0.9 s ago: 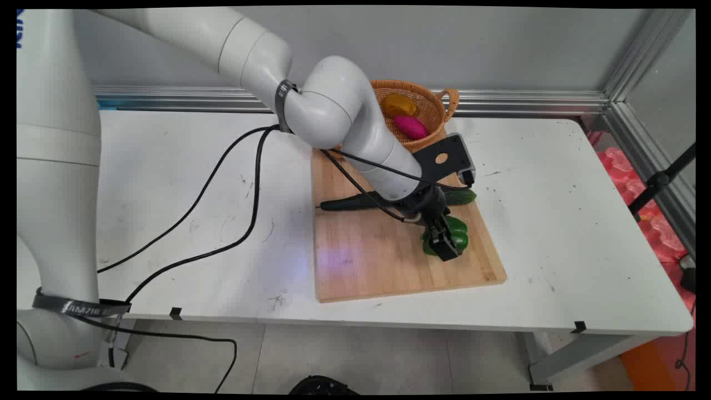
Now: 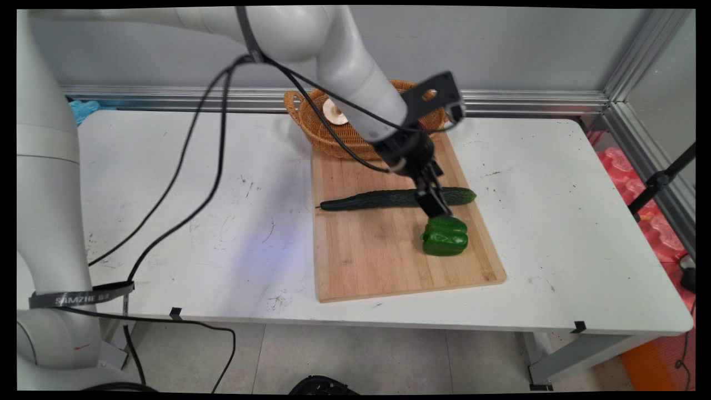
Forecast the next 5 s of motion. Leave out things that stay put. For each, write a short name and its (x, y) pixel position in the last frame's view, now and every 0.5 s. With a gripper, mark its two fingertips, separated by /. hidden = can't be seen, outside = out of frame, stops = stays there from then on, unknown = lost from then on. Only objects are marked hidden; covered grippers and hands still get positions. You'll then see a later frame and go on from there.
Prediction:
black robot gripper: (443, 217)/(439, 178) (379, 193)/(381, 155) (335, 170)/(341, 134) (332, 138)/(338, 104) (353, 113)/(356, 80) (370, 109)/(375, 79) (385, 110)/(391, 80) (389, 114)/(399, 84) (391, 116)/(402, 87) (392, 117)/(402, 95) (391, 115)/(400, 96)

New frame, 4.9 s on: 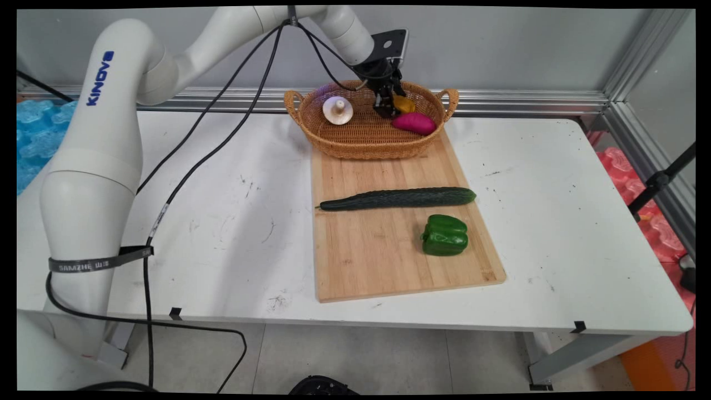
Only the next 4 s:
yellow potato: (399, 107) (400, 96) (417, 94) (433, 95) (410, 134) (387, 174) (378, 205) (375, 227) (376, 241)
black robot gripper: (391, 117)/(400, 98) (394, 104)/(402, 85) (413, 101)/(419, 81) (431, 101)/(434, 79) (407, 142)/(411, 120) (383, 184)/(387, 161) (373, 216)/(378, 193) (370, 238)/(375, 215) (367, 255)/(373, 222)

